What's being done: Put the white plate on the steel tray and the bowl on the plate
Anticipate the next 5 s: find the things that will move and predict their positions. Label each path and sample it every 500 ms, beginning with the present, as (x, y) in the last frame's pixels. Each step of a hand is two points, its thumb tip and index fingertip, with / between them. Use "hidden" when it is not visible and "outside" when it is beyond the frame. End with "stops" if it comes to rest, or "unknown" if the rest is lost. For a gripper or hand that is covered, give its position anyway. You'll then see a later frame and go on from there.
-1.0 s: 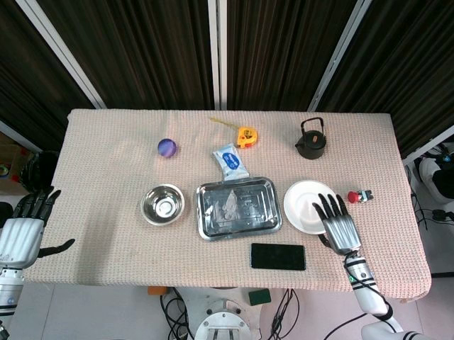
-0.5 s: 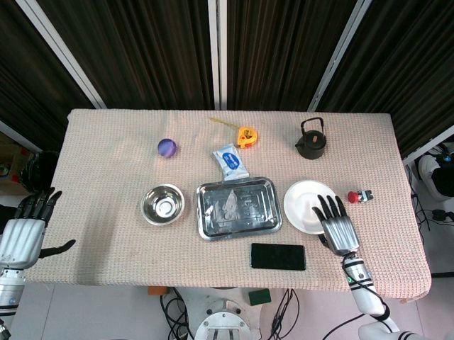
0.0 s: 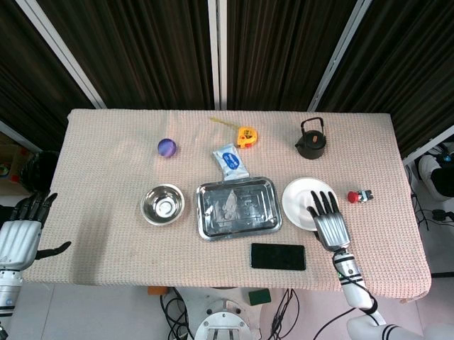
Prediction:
white plate: (309, 204) (309, 196) (278, 187) (243, 188) (233, 200) (233, 208) (236, 214) (238, 210) stops
left robot hand: (70, 243)/(56, 194) (69, 242)/(57, 193) (67, 243)/(56, 194) (66, 242)/(54, 194) (65, 243)/(53, 195) (65, 243)/(53, 194) (65, 243)/(52, 194) (64, 243)/(50, 194) (64, 243)/(51, 194) (79, 238)/(74, 190) (118, 233)/(133, 194)
right robot hand: (315, 227)/(308, 208) (316, 212)/(315, 204) (288, 201)/(287, 193) (253, 204)/(249, 194) (241, 221)/(236, 209) (242, 231)/(236, 215) (246, 237)/(234, 210) (256, 232)/(243, 191) (275, 225)/(264, 184) (324, 212)/(333, 165) (374, 203)/(407, 155)

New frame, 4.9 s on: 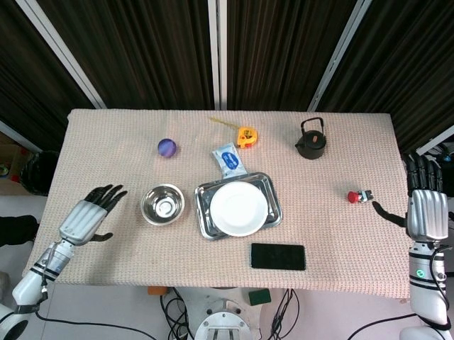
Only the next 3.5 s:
steel bowl: (162, 204) (162, 204) (162, 204) (166, 201) (211, 200) (236, 200) (240, 203) (242, 203)
left robot hand: (112, 234)/(126, 192) (140, 229)/(158, 200) (152, 222)/(164, 205) (157, 218)/(170, 198) (201, 216)/(221, 194) (226, 215)/(246, 195) (223, 217)/(242, 196) (203, 211)/(222, 189)
right robot hand: (373, 203)/(406, 155) (378, 203)/(410, 156) (383, 199)/(416, 155) (385, 199)/(418, 156) (393, 197)/(431, 156) (403, 196)/(443, 154) (407, 197)/(447, 155) (405, 201)/(445, 155)

